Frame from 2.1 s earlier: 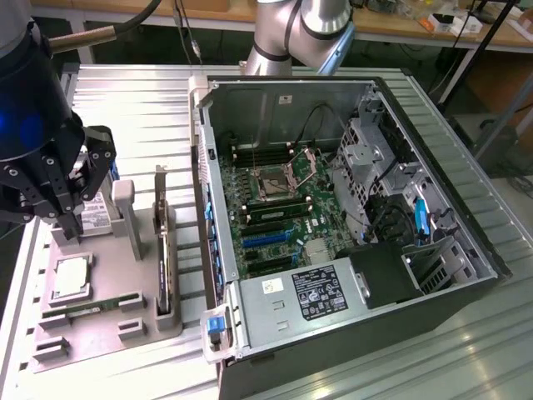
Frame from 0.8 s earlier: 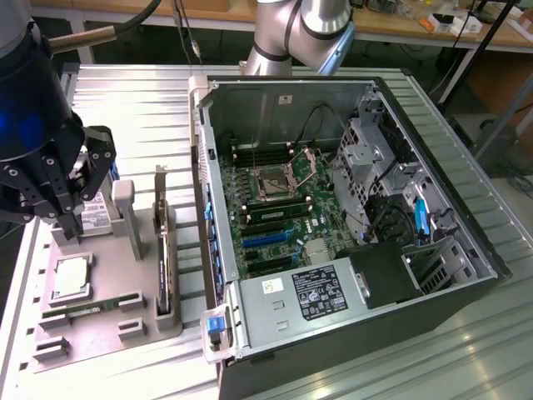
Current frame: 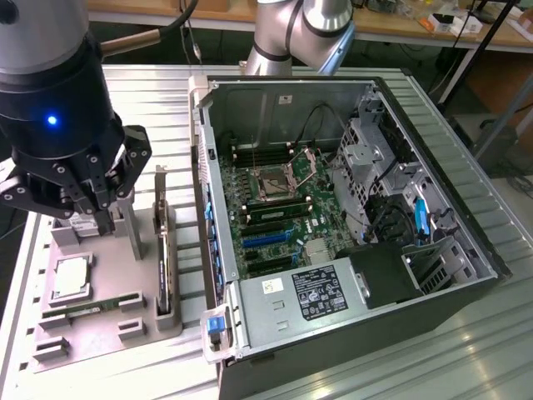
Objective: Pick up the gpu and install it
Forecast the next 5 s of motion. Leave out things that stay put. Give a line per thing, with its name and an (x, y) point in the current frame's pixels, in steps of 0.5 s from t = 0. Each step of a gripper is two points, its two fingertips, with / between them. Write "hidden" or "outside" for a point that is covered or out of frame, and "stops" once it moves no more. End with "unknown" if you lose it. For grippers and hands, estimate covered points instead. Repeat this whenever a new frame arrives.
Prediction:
robot gripper: (103, 234)/(111, 232) (107, 235)/(115, 233) (121, 235)/(128, 232) (139, 236)/(147, 234) (148, 239)/(158, 236) (142, 242)/(166, 235) (142, 247)/(168, 241) (144, 255)/(169, 248) (145, 262)/(170, 255) (146, 266)/(171, 259) (147, 270)/(172, 263)

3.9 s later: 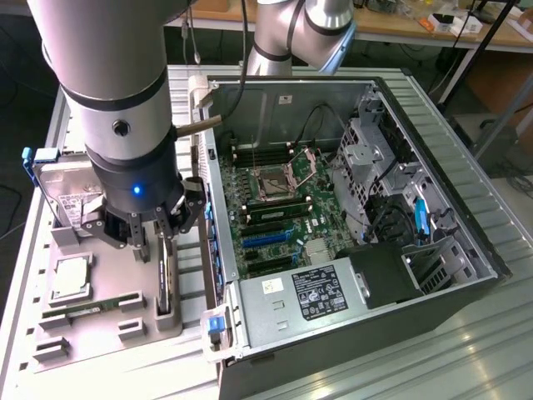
robot gripper: (145, 261)/(170, 254) (146, 265)/(171, 258) (146, 269)/(172, 262) (147, 273)/(173, 266) (148, 277)/(174, 270) (149, 278)/(174, 272) (150, 279)/(175, 272) stops

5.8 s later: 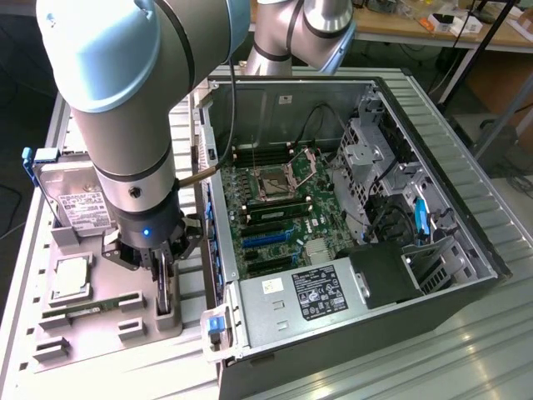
slim graphics card: (163, 252) (162, 249) (162, 246) (161, 243) (160, 241) (158, 233) (157, 223) (155, 209) (153, 194) (151, 179) (150, 169)
robot gripper: (155, 280)/(171, 276) (154, 277)/(170, 273) (153, 274)/(170, 269) (153, 270)/(170, 266) (152, 267)/(169, 263) (150, 260)/(168, 255) (147, 251)/(166, 247) (144, 235)/(163, 231) (140, 220)/(161, 216) (137, 204)/(158, 200) (137, 190)/(159, 186)

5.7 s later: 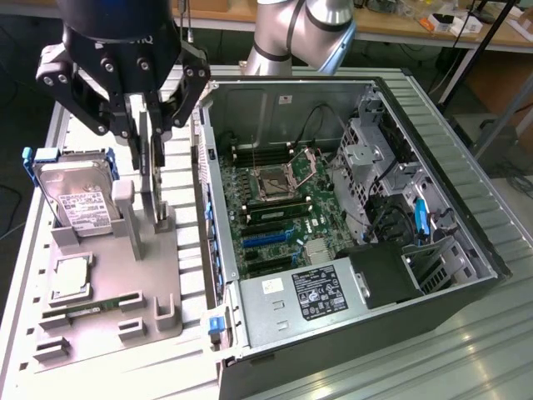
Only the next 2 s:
slim graphics card: (150, 154) (175, 151) (200, 148) (225, 146) (251, 143)
robot gripper: (137, 170)/(160, 166) (163, 168)/(185, 163) (189, 165)/(210, 161) (215, 163)/(235, 158) (241, 160)/(261, 155)

